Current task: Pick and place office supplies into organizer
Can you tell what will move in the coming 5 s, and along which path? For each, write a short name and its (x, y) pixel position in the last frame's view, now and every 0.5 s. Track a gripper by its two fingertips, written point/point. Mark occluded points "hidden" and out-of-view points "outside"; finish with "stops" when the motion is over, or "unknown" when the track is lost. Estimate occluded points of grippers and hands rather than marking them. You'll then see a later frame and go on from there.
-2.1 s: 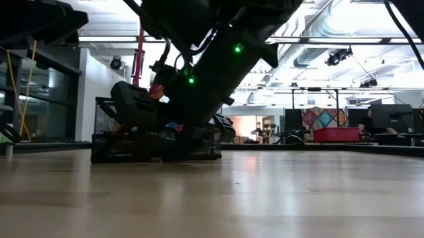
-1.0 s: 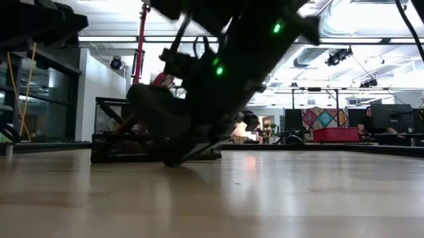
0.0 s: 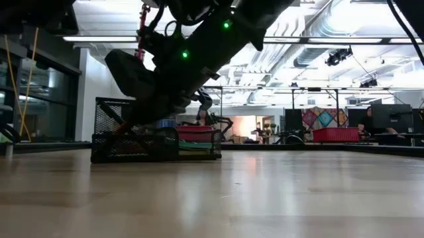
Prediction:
robot's left gripper: outside outside outside outside outside (87, 9)/(70, 6) (89, 35)/(75, 36) (114, 32)/(100, 31) (124, 36)/(112, 36) (118, 24)/(104, 28) (132, 49)/(123, 53)
robot's right gripper: (134, 122)/(134, 122) (139, 130)/(144, 130) (123, 123)/(140, 123) (81, 79)/(105, 85) outside outside/(327, 19) (365, 12)/(348, 28) (363, 41)/(346, 53) (369, 26)/(351, 38) (381, 23)/(358, 36) (384, 21)/(360, 37)

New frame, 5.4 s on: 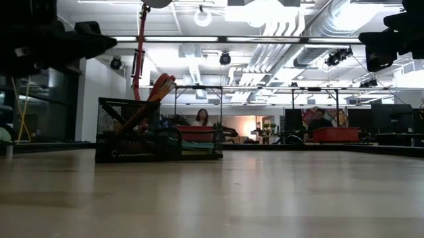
robot's left gripper: (116, 35)/(105, 37) (101, 28)/(89, 29) (97, 34)/(86, 35) (97, 35)/(86, 36) (97, 35)/(86, 36) (97, 35)/(86, 36) (97, 34)/(86, 35) (97, 34)/(86, 35) (99, 46)/(87, 48) stops

